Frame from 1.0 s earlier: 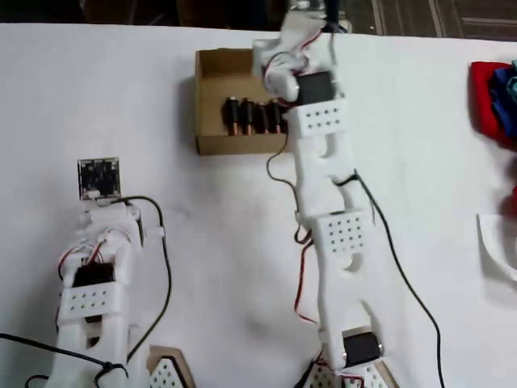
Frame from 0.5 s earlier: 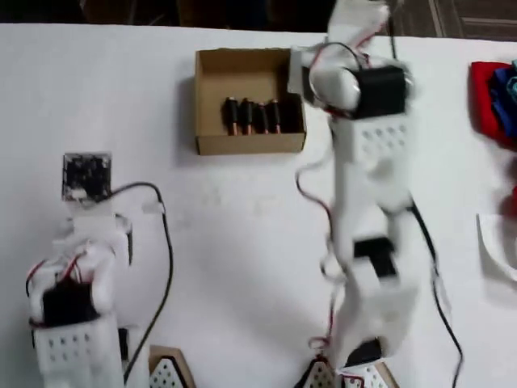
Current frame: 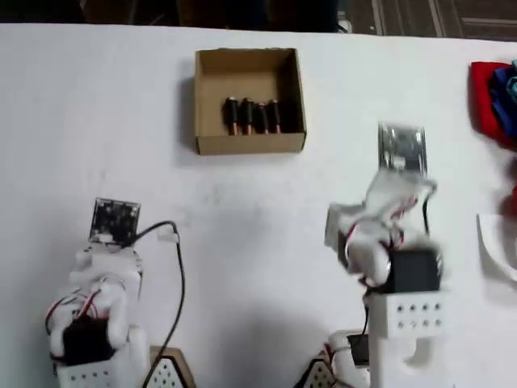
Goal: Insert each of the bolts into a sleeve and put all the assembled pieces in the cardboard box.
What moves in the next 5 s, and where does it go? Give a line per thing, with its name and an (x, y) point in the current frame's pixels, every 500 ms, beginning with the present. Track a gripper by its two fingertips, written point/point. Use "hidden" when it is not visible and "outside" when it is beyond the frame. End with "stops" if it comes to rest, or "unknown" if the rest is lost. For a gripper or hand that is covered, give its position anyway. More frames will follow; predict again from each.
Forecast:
left gripper: (131, 275)/(120, 272) (138, 278)/(128, 276) stops
right gripper: (338, 226)/(347, 227) (331, 264)/(340, 265) (329, 279)/(338, 280) stops

